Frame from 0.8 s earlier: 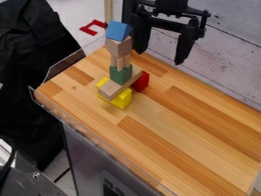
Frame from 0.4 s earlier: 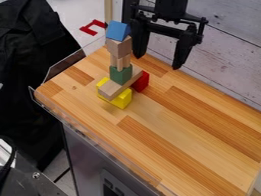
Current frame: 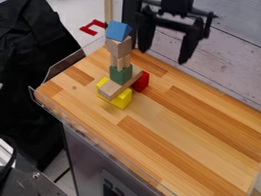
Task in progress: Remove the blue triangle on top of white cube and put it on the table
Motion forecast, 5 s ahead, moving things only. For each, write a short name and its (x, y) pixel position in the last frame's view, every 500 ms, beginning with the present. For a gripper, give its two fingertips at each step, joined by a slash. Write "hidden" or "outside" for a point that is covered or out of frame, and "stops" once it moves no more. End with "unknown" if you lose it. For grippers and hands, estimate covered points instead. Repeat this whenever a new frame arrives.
blue triangular block: (118, 31) (118, 31) (118, 31) (118, 31) (118, 31) (118, 31) (118, 31) (117, 30) (140, 39) (168, 52) (197, 64)
black robot gripper: (143, 52)/(181, 64) (120, 22)/(158, 31) (104, 5)/(141, 12) (97, 8)/(134, 12) (95, 14)/(129, 15) (97, 21)/(130, 22) (97, 27)/(129, 29) (100, 32)/(126, 34) (124, 42)/(149, 45) (154, 53)/(179, 59) (184, 65)/(209, 72)

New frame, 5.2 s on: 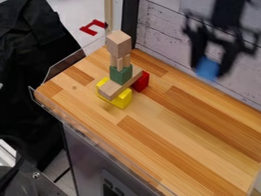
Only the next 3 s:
blue triangular block: (209, 68) (223, 111) (214, 126) (208, 130) (209, 133) stops
black robot gripper: (195, 69)/(221, 77) (210, 110)/(234, 121) (201, 124)/(223, 135) (194, 117)/(221, 129) (194, 100)/(228, 113) (183, 69)/(221, 83) (172, 46)/(211, 59)

